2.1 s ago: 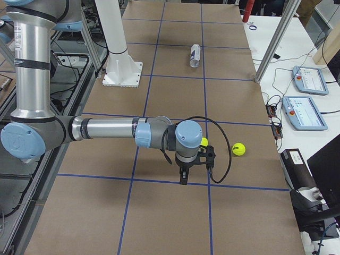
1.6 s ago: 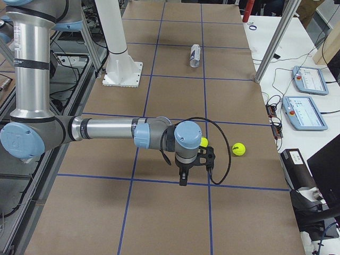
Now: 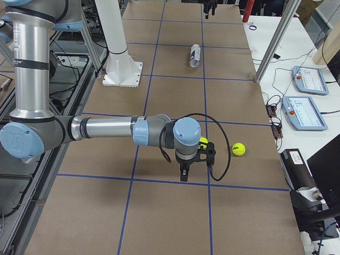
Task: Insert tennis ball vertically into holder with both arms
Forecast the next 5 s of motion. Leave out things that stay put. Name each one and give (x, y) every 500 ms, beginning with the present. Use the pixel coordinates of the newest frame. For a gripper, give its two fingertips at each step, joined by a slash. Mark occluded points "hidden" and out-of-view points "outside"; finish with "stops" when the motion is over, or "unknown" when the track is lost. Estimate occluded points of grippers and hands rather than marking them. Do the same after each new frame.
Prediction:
robot's left gripper: (211, 15)/(206, 18) (213, 24)/(204, 28) (208, 38)/(197, 40) (204, 51)/(193, 53) (201, 56)/(189, 58) (201, 58)/(189, 59) (202, 59)/(191, 59) (202, 60)/(191, 60) (200, 62)/(189, 62) stops

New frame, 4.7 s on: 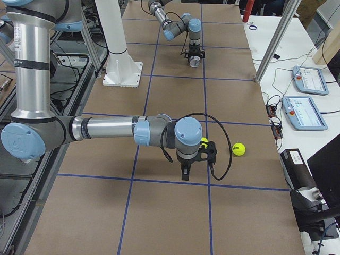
clear tennis ball can: (195, 56) (195, 56) (195, 56) (195, 56) (196, 56) (197, 53) (199, 51) (200, 51) (200, 51) (199, 56) (198, 56)
robot's left gripper: (200, 62)/(189, 62) (199, 63)/(188, 63) (200, 64)/(189, 64) (200, 65)/(189, 65) (200, 65)/(190, 65) (201, 63)/(192, 63) (204, 56)/(194, 57) (206, 50)/(196, 54) (210, 43)/(200, 47) (208, 43)/(198, 46) (205, 43)/(196, 45)
robot's right gripper: (187, 156)/(186, 175) (187, 156)/(185, 176) (186, 157)/(185, 176) (187, 156)/(185, 176) (187, 156)/(185, 176) (187, 156)/(186, 176) (188, 154)/(187, 174) (189, 151)/(188, 171) (189, 148)/(189, 167) (189, 145)/(190, 164) (189, 145)/(190, 164)

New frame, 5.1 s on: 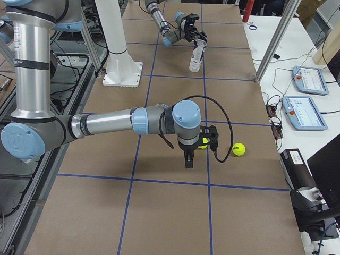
robot's left gripper: (206, 43)/(196, 45) (207, 45)/(198, 47) (207, 47)/(199, 50) (207, 47)/(199, 50) (206, 47)/(198, 50) (205, 49)/(196, 51) stops

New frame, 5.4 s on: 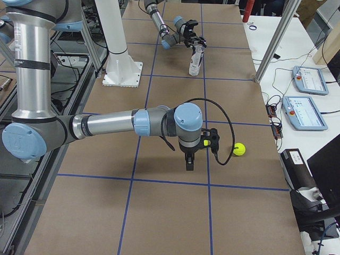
robot's left gripper: (205, 47)/(195, 50) (205, 47)/(195, 50) (205, 46)/(194, 49) (204, 44)/(194, 47) (207, 40)/(196, 43) (205, 35)/(194, 38) (201, 39)/(192, 42) (196, 47)/(187, 50) (194, 49)/(185, 52) stops
robot's right gripper: (190, 147)/(190, 166) (190, 147)/(190, 166) (190, 147)/(191, 166) (190, 147)/(191, 166) (191, 147)/(191, 166) (190, 148)/(191, 167) (187, 153)/(188, 173) (186, 154)/(188, 173) (186, 147)/(188, 165) (192, 133)/(193, 149) (197, 128)/(200, 143)

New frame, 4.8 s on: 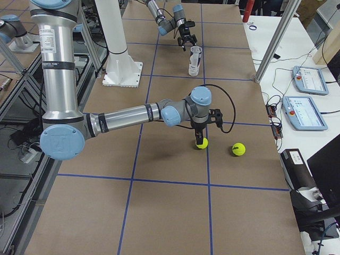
yellow tennis ball: (202, 143) (202, 143) (202, 143) (202, 143) (202, 143) (202, 143) (202, 143) (203, 140) (208, 129) (214, 117) (214, 111)
robot's left gripper: (194, 50)/(185, 52) (194, 50)/(185, 52) (195, 50)/(185, 52) (195, 50)/(185, 53) (195, 50)/(185, 53) (195, 50)/(185, 53) (195, 50)/(185, 53) (195, 50)/(185, 53) (195, 50)/(185, 53) (194, 54)/(185, 56) (194, 57)/(184, 59)
robot's right gripper: (196, 129)/(198, 144) (198, 129)/(201, 143) (198, 132)/(202, 145) (199, 135)/(202, 148) (201, 135)/(205, 147) (200, 136)/(204, 148) (200, 137)/(204, 149) (201, 138)/(204, 147) (208, 128)/(211, 137) (213, 115)/(217, 124) (215, 106)/(219, 115)

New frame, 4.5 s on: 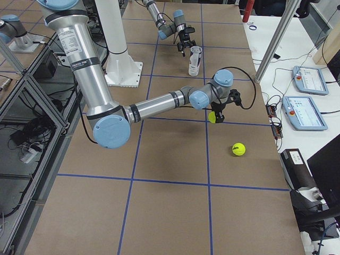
yellow tennis ball: (214, 117) (214, 111) (215, 106) (215, 100) (214, 96) (214, 94) (213, 93) (212, 92) (211, 90) (211, 89) (211, 87)
robot's left gripper: (194, 54)/(184, 57) (194, 57)/(184, 60) (193, 60)/(183, 63) (193, 63)/(183, 66) (194, 63)/(185, 66) (195, 63)/(185, 67) (195, 65)/(186, 68) (196, 64)/(187, 68) (197, 64)/(188, 68) stops
robot's right gripper: (214, 114)/(217, 123) (215, 105)/(219, 115) (215, 100)/(218, 109) (215, 95)/(218, 105) (214, 91)/(217, 101) (213, 90)/(216, 100) (213, 89)/(217, 99) (213, 88)/(216, 97) (211, 86)/(215, 95) stops

